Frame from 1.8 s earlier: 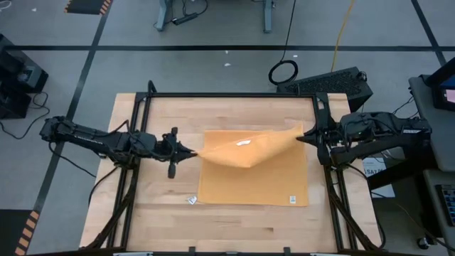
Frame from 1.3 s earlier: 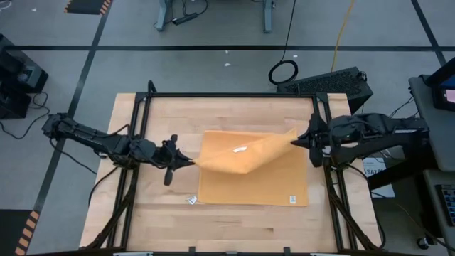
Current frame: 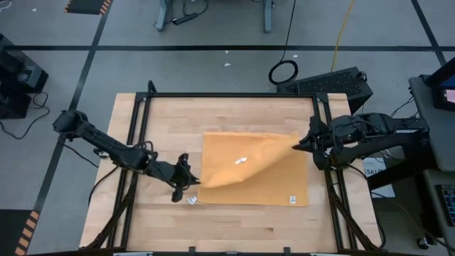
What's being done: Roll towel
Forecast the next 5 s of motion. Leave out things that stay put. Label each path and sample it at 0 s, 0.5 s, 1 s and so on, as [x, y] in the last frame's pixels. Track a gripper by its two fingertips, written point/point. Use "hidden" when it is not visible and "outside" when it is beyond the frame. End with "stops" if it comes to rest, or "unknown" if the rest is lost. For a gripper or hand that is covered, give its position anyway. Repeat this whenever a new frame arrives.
robot's left gripper: [200, 183]/[200, 183] [202, 194]/[202, 195] [201, 196]/[201, 197] [200, 199]/[199, 200] [200, 195]/[198, 204] [204, 187]/[203, 196] [199, 190]/[199, 199] [204, 195]/[204, 202] [207, 177]/[207, 177] [205, 161]/[205, 161] [204, 162]/[204, 162]
robot's right gripper: [293, 148]/[293, 148] [293, 148]/[293, 148] [289, 152]/[289, 152] [286, 154]/[286, 154] [289, 160]/[289, 160] [289, 161]/[289, 161] [290, 160]/[290, 160] [289, 158]/[289, 158] [300, 152]/[300, 152] [304, 169]/[304, 169] [306, 189]/[306, 189]

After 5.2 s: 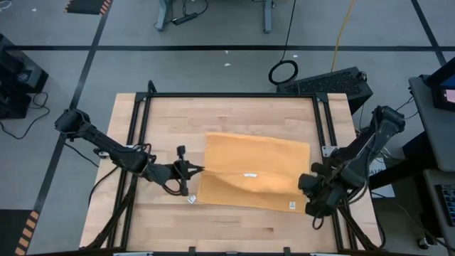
robot's left gripper: [205, 168]/[205, 169] [204, 162]/[204, 162] [211, 117]/[212, 118] [216, 139]/[216, 140] [212, 146]/[212, 147] [210, 144]/[210, 145] [209, 155]/[209, 156] [210, 157]/[210, 158] [209, 161]/[209, 161] [206, 172]/[206, 173] [202, 182]/[201, 184]
robot's right gripper: [305, 194]/[305, 194] [304, 180]/[304, 180] [310, 140]/[310, 140] [312, 151]/[312, 151] [306, 171]/[306, 171] [303, 174]/[303, 174] [303, 183]/[303, 183] [303, 187]/[303, 187] [308, 198]/[309, 193] [305, 184]/[308, 180] [305, 182]/[307, 179]

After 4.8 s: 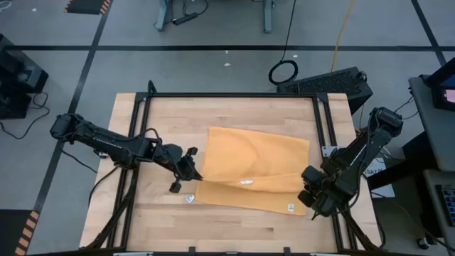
robot's left gripper: [202, 179]/[202, 180] [202, 181]/[199, 188] [204, 184]/[203, 192] [202, 194]/[200, 203] [202, 197]/[200, 205] [203, 196]/[201, 204] stops
robot's right gripper: [305, 182]/[307, 179] [305, 182]/[307, 179] [312, 181]/[314, 177] [296, 177]/[300, 173] [292, 178]/[296, 174] [294, 178]/[295, 177] [297, 183]/[297, 183] [294, 183]/[300, 179] [296, 183]/[297, 182] stops

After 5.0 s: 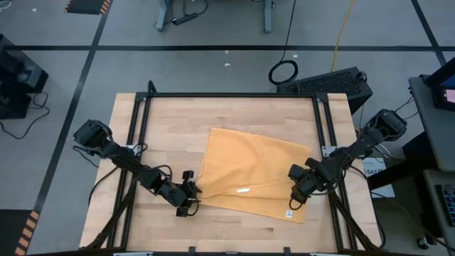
robot's right gripper: [298, 183]/[299, 182] [297, 185]/[299, 181] [297, 184]/[298, 181] [298, 194]/[298, 193] [301, 211]/[301, 211] [306, 220]/[306, 219] [302, 222]/[303, 218] [278, 208]/[279, 205] [267, 210]/[268, 207] [264, 207]/[265, 203] [263, 207]/[264, 203]

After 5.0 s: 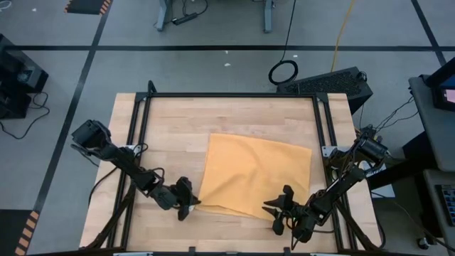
robot's left gripper: [201, 202]/[201, 202] [201, 207]/[201, 207] [201, 206]/[201, 207] [202, 205]/[202, 205] [200, 210]/[200, 210] [198, 213]/[198, 214] [188, 226]/[187, 230] [200, 200]/[199, 205] [213, 153]/[214, 159] [209, 147]/[210, 151] [206, 145]/[207, 149]
robot's right gripper: [263, 207]/[264, 203] [256, 203]/[257, 200] [231, 164]/[232, 163] [224, 151]/[224, 151] [219, 156]/[219, 156] [219, 155]/[219, 155] [219, 155]/[219, 155] [221, 155]/[221, 155] [225, 172]/[225, 172] [223, 181]/[223, 181] [221, 178]/[221, 178]

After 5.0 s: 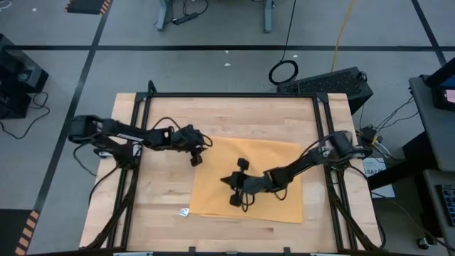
robot's left gripper: [206, 145]/[207, 149] [207, 172]/[207, 176] [205, 174]/[205, 179] [213, 154]/[213, 159] [207, 152]/[209, 156] [213, 149]/[214, 154] [213, 153]/[214, 158] [205, 151]/[206, 155] [210, 150]/[211, 155] [216, 166]/[216, 172] [220, 179]/[220, 185]
robot's right gripper: [221, 178]/[221, 178] [235, 164]/[235, 164] [234, 167]/[234, 167] [251, 159]/[251, 159] [268, 154]/[268, 154] [262, 150]/[262, 150] [256, 149]/[256, 149] [265, 151]/[265, 151] [262, 149]/[262, 149] [258, 158]/[258, 158] [252, 164]/[252, 164]

